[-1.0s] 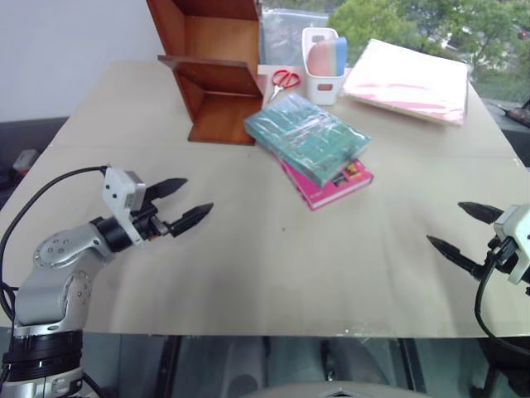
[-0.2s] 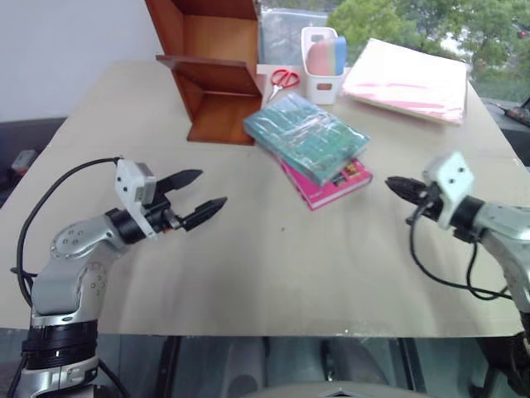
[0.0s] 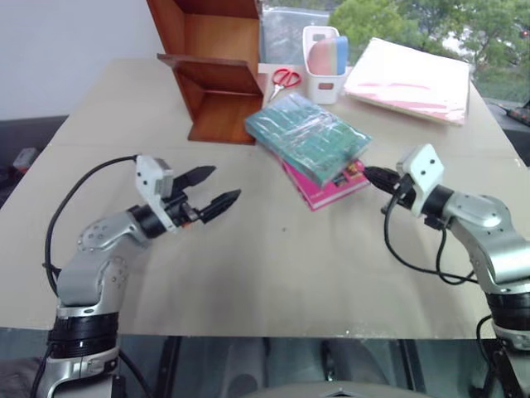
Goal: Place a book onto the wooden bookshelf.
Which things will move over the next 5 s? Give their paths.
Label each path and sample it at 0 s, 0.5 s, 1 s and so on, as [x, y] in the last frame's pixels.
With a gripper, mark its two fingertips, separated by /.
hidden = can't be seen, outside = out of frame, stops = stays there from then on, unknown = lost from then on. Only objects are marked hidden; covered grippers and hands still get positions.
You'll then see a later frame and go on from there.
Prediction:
teal plastic-wrapped book: [306, 137] [300, 137] [298, 139] [296, 152] [301, 158] [306, 158] [306, 158] [330, 124] [370, 69] [346, 36] [254, 46]
left gripper: [216, 167]/[241, 190] [217, 168]/[243, 190] [209, 173]/[237, 194] [212, 175]/[239, 197] [223, 178]/[248, 199] [247, 182]/[266, 191] [276, 180]/[285, 168] [298, 142]/[305, 135] [322, 83]/[330, 90] [307, 43]/[312, 55] [251, 40]/[255, 55]
right gripper: [364, 168]/[363, 172] [330, 121]/[330, 125] [307, 147]/[307, 151] [301, 160]/[302, 163] [328, 174]/[320, 193] [368, 187]/[347, 227] [381, 191]/[354, 231] [384, 189]/[354, 231] [383, 189]/[353, 229] [386, 169]/[351, 210] [398, 123]/[353, 166]

